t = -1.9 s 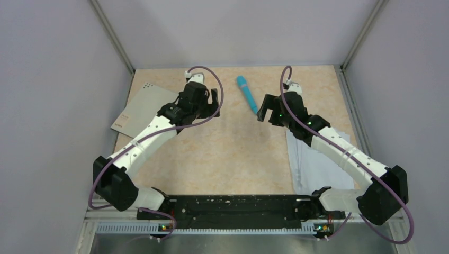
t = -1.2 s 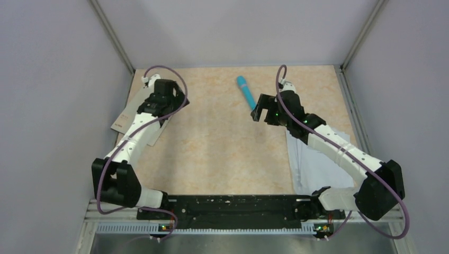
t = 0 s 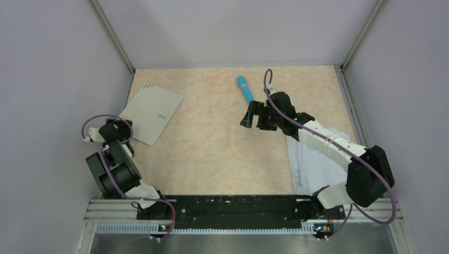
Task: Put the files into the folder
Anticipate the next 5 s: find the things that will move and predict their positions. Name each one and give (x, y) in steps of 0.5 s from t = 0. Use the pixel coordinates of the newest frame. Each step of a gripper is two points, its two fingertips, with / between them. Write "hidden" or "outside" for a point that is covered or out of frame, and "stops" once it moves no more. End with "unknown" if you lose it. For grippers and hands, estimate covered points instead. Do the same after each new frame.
grey folder with black interior: (149, 113) (150, 111) (151, 109) (151, 108) (151, 108) (155, 104) (166, 102) (166, 102) (166, 102) (166, 102) (169, 102)
robot's left gripper: (125, 137)/(127, 120) (130, 133)/(131, 120) (132, 131)/(133, 120) (132, 130)/(133, 119) (134, 130)/(135, 120) (138, 125)/(138, 124) (160, 124)/(160, 124) (159, 131)/(160, 124) (134, 122)/(141, 109) (132, 120)/(141, 109) (140, 119)/(148, 109)
robot's right gripper: (241, 123)/(258, 125) (240, 125)/(258, 127) (240, 126)/(257, 127) (240, 126)/(257, 128) (240, 126)/(257, 128) (240, 126)/(257, 127) (229, 124)/(245, 126) (212, 120)/(226, 123) (196, 109)/(209, 111) (187, 108)/(200, 109) (183, 107)/(196, 108)

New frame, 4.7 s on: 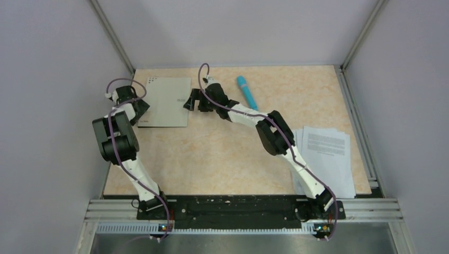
grey folder with black interior: (166, 102) (173, 101) (188, 105) (200, 120) (206, 131) (206, 131) (206, 131) (206, 131) (206, 131) (207, 132) (209, 135)
robot's left gripper: (136, 120)/(146, 109) (147, 120)/(155, 111) (164, 124)/(170, 118) (182, 148)/(189, 143) (179, 130)/(185, 127) (175, 134)/(180, 132) (179, 134)/(182, 132) (171, 102)/(177, 99) (175, 102)/(179, 99) (178, 105)/(179, 104) (176, 112)/(176, 112)
robot's right gripper: (183, 108)/(197, 108) (183, 108)/(197, 108) (195, 111)/(209, 111) (217, 135)/(232, 134) (220, 137)/(236, 136) (223, 136)/(239, 135) (223, 139)/(239, 138) (217, 157)/(229, 155) (202, 164)/(215, 162) (195, 158)/(207, 160) (203, 156)/(213, 162)

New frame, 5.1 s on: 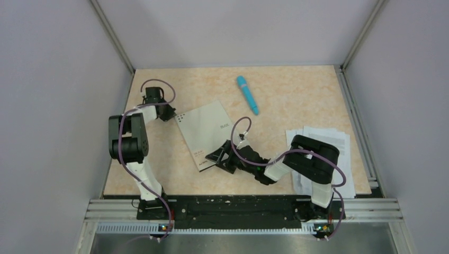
grey folder with black interior: (209, 135) (212, 138) (213, 138) (213, 136) (212, 133) (209, 133) (208, 135) (206, 138) (211, 141) (216, 143) (215, 143)
robot's left gripper: (176, 115)/(176, 115) (176, 121)/(176, 121) (177, 122)/(177, 122) (175, 125)/(177, 122) (168, 124)/(177, 111) (168, 115)/(177, 103) (165, 122)/(172, 113) (163, 127)/(163, 127) (173, 123)/(173, 123) (179, 120)/(179, 120) (148, 110)/(159, 105)
robot's right gripper: (206, 156)/(216, 163) (216, 154)/(222, 163) (218, 154)/(222, 161) (222, 156)/(222, 156) (214, 153)/(214, 153) (205, 159)/(205, 158) (200, 163)/(200, 163) (191, 180)/(204, 166) (191, 197)/(207, 175) (221, 152)/(241, 143) (226, 148)/(246, 142)

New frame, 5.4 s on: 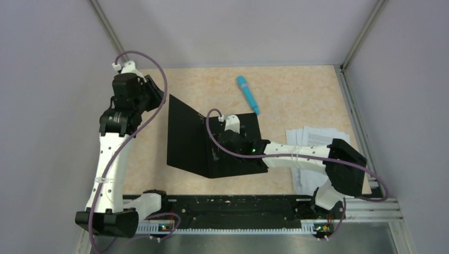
grey folder with black interior: (214, 142) (213, 143) (210, 145) (215, 151) (221, 154) (226, 154) stops
robot's left gripper: (158, 97)/(165, 94) (179, 124)/(180, 123) (175, 136)/(176, 135) (182, 148)/(184, 146) (194, 156)/(196, 154) (183, 158)/(193, 152) stops
robot's right gripper: (215, 149)/(234, 143) (206, 147)/(222, 142) (213, 149)/(219, 147) (219, 153)/(223, 153) (231, 154)/(234, 154) (232, 154)/(235, 153) (230, 154)/(239, 152) (232, 155)/(234, 154) (232, 159)/(234, 158) stops

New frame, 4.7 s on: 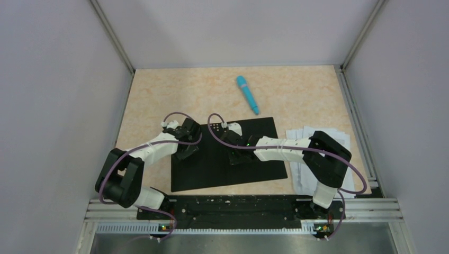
robot's right gripper: (232, 159)/(233, 159) (235, 160)/(235, 160) (234, 158)/(236, 157) (232, 155)/(234, 154) (231, 156)/(233, 155) (232, 156)/(233, 156) (233, 156)/(234, 156) (233, 156)/(234, 156) (234, 154)/(235, 154) (232, 146)/(234, 145) (240, 143)/(243, 142)

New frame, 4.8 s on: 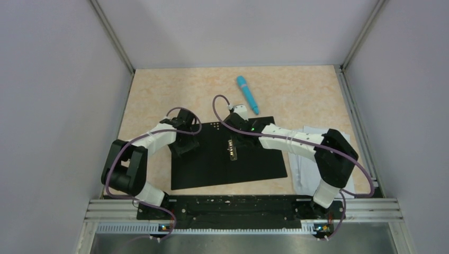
robot's left gripper: (181, 157)/(194, 150) (187, 149)/(201, 142) (188, 154)/(202, 148) (190, 153)/(204, 147) (193, 145)/(208, 139) (239, 132)/(256, 131) (274, 155)/(291, 159) (284, 164)/(300, 167) (290, 168)/(307, 172) (292, 163)/(309, 166) (285, 147)/(302, 146)
robot's right gripper: (236, 141)/(241, 140) (233, 157)/(233, 156) (224, 148)/(224, 148) (223, 135)/(223, 135) (221, 130)/(225, 129) (271, 107)/(290, 112) (334, 121)/(349, 138) (346, 148)/(355, 168) (349, 156)/(354, 177) (347, 152)/(352, 172) (337, 146)/(343, 165)

